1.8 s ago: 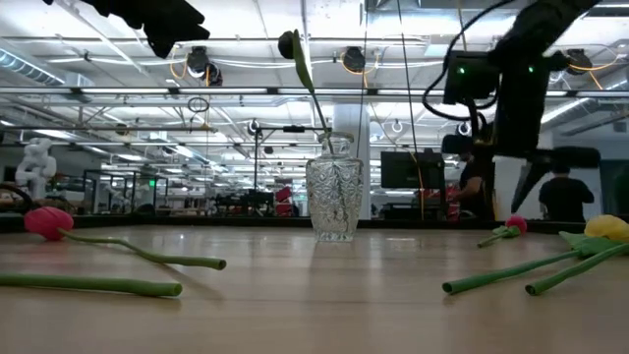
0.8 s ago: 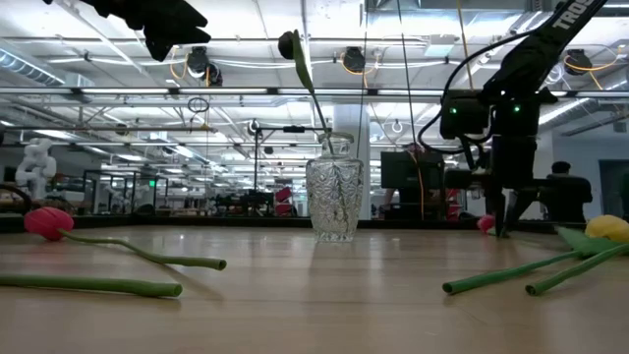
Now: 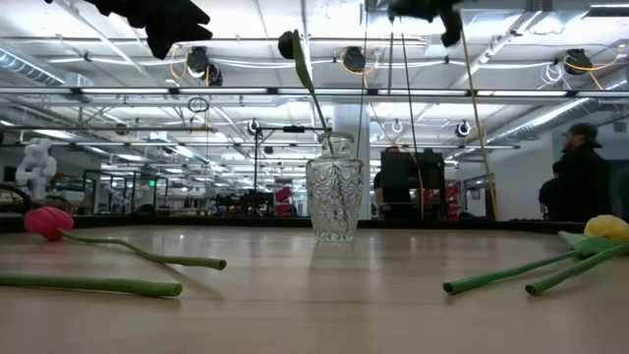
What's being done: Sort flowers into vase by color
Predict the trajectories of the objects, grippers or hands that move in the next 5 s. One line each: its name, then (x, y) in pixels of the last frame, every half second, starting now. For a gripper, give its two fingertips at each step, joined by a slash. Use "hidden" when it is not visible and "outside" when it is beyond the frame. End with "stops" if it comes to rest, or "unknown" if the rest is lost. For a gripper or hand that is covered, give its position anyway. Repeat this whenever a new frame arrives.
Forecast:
red tulip with leaves: (391, 29) (360, 38) (329, 47) (319, 63) (320, 77) (319, 87) stops
robot's left gripper: (211, 35)/(208, 21) (211, 35)/(208, 21) (211, 36)/(207, 21) (210, 36)/(206, 21) (210, 36)/(206, 21) (210, 41)/(210, 23) (237, 44)/(239, 37) (252, 81)/(253, 81) (133, 176)/(134, 176) (120, 185)/(126, 183) (76, 200)/(118, 194)
robot's right gripper: (388, 11)/(388, 11) outside (320, 6)/(320, 6) (310, 30)/(311, 31) (313, 41)/(320, 49) (360, 18)/(370, 34) (464, 77)/(474, 84) (485, 89)/(489, 90) (503, 95)/(505, 95) (495, 89)/(500, 89) (488, 85)/(494, 87)

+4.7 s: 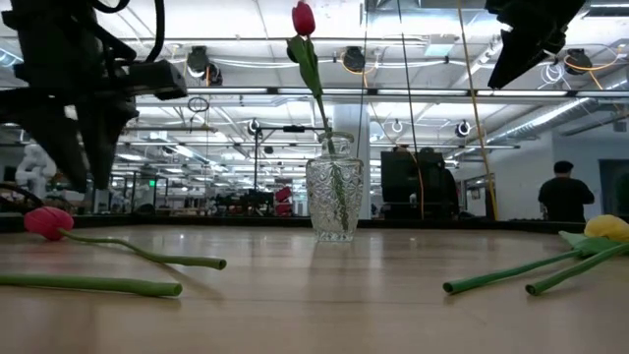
pink-red tulip with curved stem: (108, 241) (108, 241) (124, 243) (139, 243) (139, 242) (141, 214) (148, 168) (200, 113) (282, 52) (317, 38) (338, 64)
robot's left gripper: (85, 191)/(103, 188) (84, 201)/(131, 192) (62, 253)/(114, 248) (87, 240)/(137, 233) (80, 254)/(129, 249) (85, 252)/(88, 252) (164, 184)/(164, 183) (268, 18)/(268, 18) outside outside (333, 2)/(333, 2)

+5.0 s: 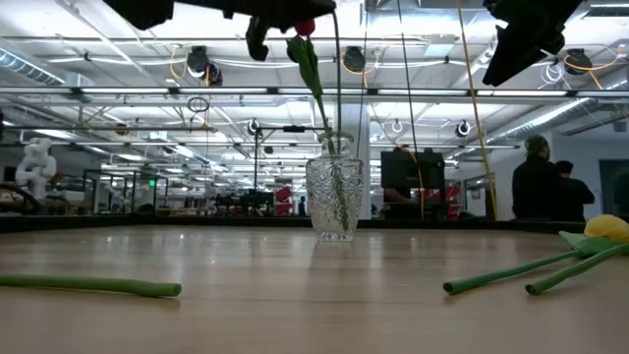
pink-red tulip with curved stem: (338, 64) (344, 88) (342, 96) (343, 113) stops
robot's left gripper: (333, 2)/(333, 2) (347, 33)/(347, 33) (345, 42)/(349, 36) (341, 49)/(354, 30) (331, 2)/outside (307, 14)/outside (292, 48)/(311, 24) (291, 56)/(308, 39) (254, 76)/(262, 54) (208, 68)/(207, 45) (208, 68)/(206, 45)
robot's right gripper: (485, 84)/(492, 86) (485, 84)/(492, 86) (485, 84)/(492, 86) (485, 84)/(492, 86) (485, 84)/(492, 86) (482, 82)/(492, 85) (508, 95)/(518, 97) (563, 112)/(581, 115) (613, 146)/outside outside outside

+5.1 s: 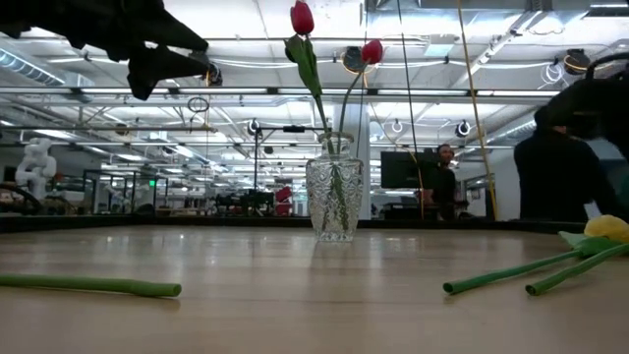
black tulip with leaves: (598, 261) (622, 290) (607, 225) (560, 166) (500, 75) (445, 32) (386, 37) (354, 43) (339, 67) (335, 81) (333, 92)
yellow tulip: (568, 253) (568, 253) (538, 250) (547, 251) stops
robot's left gripper: (208, 69)/(207, 46) (212, 70)/(212, 47) (218, 59)/(220, 36) (219, 55)/(221, 31) (219, 54)/(221, 33) (218, 58)/(221, 37) stops
robot's right gripper: outside outside (607, 223)/(608, 223) (529, 151)/(530, 151) (495, 48)/(495, 49) outside outside outside (337, 9)/(337, 10) (325, 49)/(326, 52) (347, 10)/(353, 24)

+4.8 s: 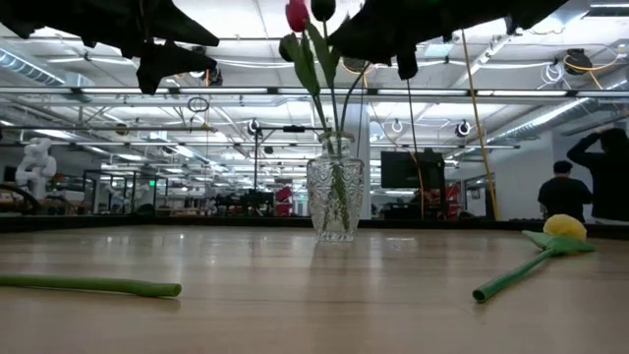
light pink tulip: (69, 283) (69, 283) (69, 283) (69, 283) (69, 283) (60, 284) (32, 283) (229, 239) (303, 224) stops
robot's left gripper: (217, 62)/(218, 41) (217, 63)/(219, 40) (217, 63)/(220, 41) (139, 103)/(142, 78) (14, 114)/(14, 113) outside outside (142, 143)/(142, 143) (152, 115)/(152, 114) (182, 107)/(186, 104) (211, 101)/(228, 86)
robot's right gripper: (331, 39)/(336, 48) (381, 7)/(388, 21) (421, 49)/(429, 61) (428, 60)/(436, 73) (428, 61)/(435, 73) (429, 62)/(435, 72) (429, 62)/(435, 72) (427, 59)/(433, 71) (427, 59)/(434, 71) (434, 65)/(440, 77) (471, 97)/(474, 106)

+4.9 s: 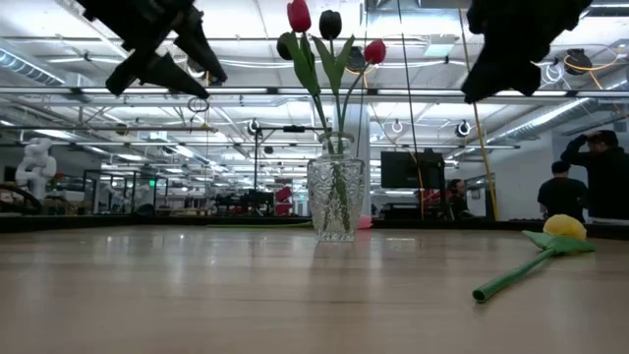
light pink tulip: (303, 224) (303, 224) (303, 224) (303, 224) (300, 224) (284, 209) (257, 158) (249, 62) hidden hidden hidden
robot's left gripper: (209, 96)/(226, 80) (216, 144)/(230, 137) (254, 173)/(260, 169) (272, 209)/(275, 208) (264, 233)/(265, 233) (240, 207)/(240, 207) (207, 140)/(207, 140) (197, 55)/(197, 55) outside outside outside
robot's right gripper: (464, 91)/(466, 101) (480, 106)/(482, 113) (466, 109)/(475, 116) (462, 108)/(474, 117) (454, 101)/(465, 111) (454, 102)/(465, 111) (458, 103)/(467, 112) (460, 104)/(467, 112) (465, 102)/(471, 110) outside outside

